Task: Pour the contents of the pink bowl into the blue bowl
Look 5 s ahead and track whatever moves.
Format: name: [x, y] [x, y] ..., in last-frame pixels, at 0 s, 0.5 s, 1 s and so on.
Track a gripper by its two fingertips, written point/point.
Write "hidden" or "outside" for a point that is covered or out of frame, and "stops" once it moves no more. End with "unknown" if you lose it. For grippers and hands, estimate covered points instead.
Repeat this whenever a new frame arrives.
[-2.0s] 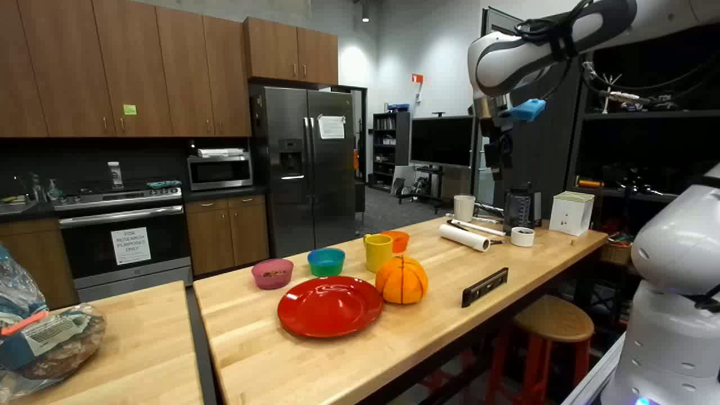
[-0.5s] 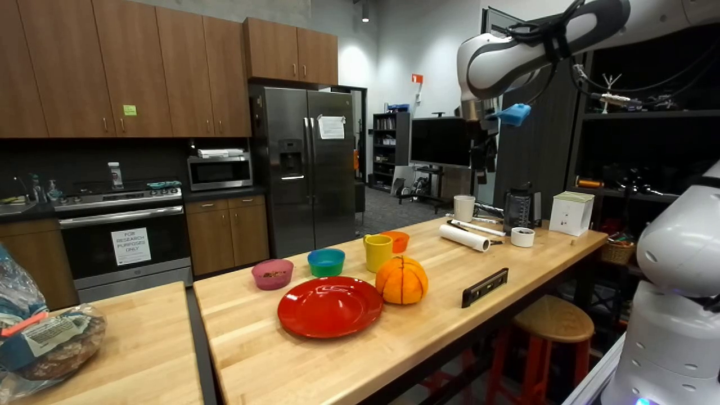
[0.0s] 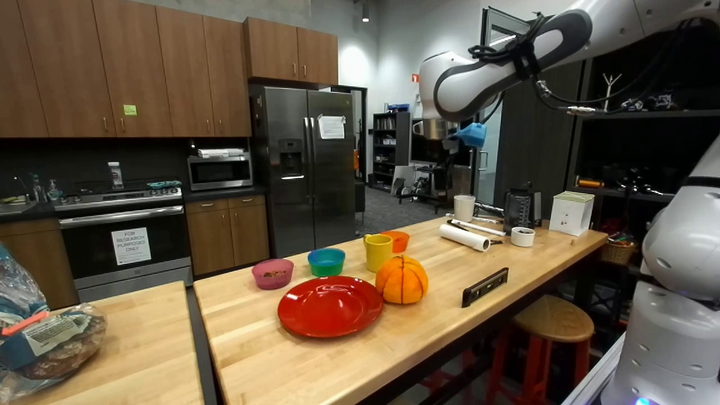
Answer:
gripper: [448, 191]/[443, 204] [406, 203]/[402, 218] [366, 210]/[361, 224] [337, 224]/[330, 237] [309, 229]/[301, 242] [302, 228]/[293, 241] [301, 227]/[292, 240] [301, 228]/[292, 241] [300, 235]/[292, 248] [296, 248]/[288, 262] [292, 261]/[285, 274]

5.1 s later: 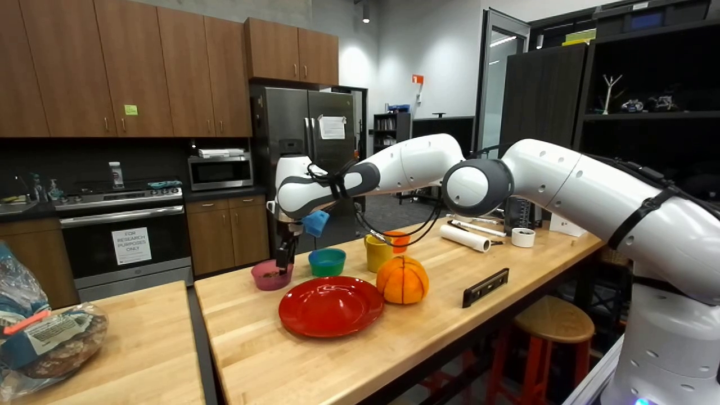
pink bowl: [272, 275] [271, 278] [280, 275] [281, 261] [290, 241] [302, 224] [315, 215] [328, 219] [328, 224] [336, 229] [342, 231]
small multicoloured pieces: [272, 276] [272, 279] [283, 276] [285, 262] [291, 242] [303, 227] [316, 218] [328, 222] [328, 228] [336, 233] [341, 234]
gripper: [292, 263]/[285, 275] [289, 267]/[287, 271] [289, 261]/[289, 261] [291, 252]/[291, 252] [300, 232]/[300, 232] [313, 217]/[312, 217] [327, 207]/[326, 207] [339, 209]/[338, 209] [338, 212]/[337, 212] [345, 216]/[345, 216] [349, 216]/[349, 216]

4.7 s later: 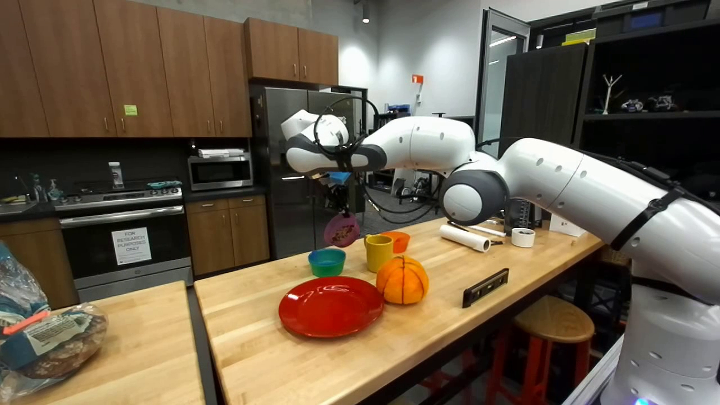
pink bowl: [342, 231] [342, 231] [342, 232] [338, 234] [333, 232] [330, 228] [329, 226] [329, 224] [329, 221] [328, 217] [327, 213]
small multicoloured pieces: [341, 234] [341, 234] [341, 236] [337, 239] [332, 237] [328, 233] [323, 238] [324, 250] [324, 255] stops
gripper: [349, 215]/[349, 216] [348, 215]/[348, 216] [346, 215]/[346, 216] [342, 218]/[342, 219] [337, 214]/[337, 215] [333, 209]/[333, 210] [331, 205]/[331, 206] [331, 205]/[331, 206] [332, 201]/[332, 202] [331, 198]/[331, 199] [330, 196]/[330, 196]

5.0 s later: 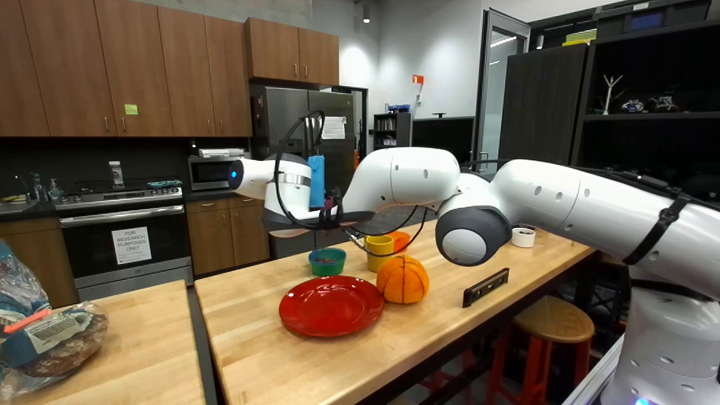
pink bowl: [327, 213] [326, 217] [325, 221] [321, 225] [300, 234] [277, 251] [276, 262] [275, 273] [274, 281] stops
gripper: [330, 196]/[330, 196] [330, 193]/[330, 194] [330, 198]/[330, 199] [326, 204]/[326, 204] [309, 216]/[309, 217] [287, 237]/[287, 237] [288, 257]/[287, 257] [289, 262]/[286, 264] [293, 252]/[281, 261] [289, 228]/[273, 240] [286, 209]/[269, 219]

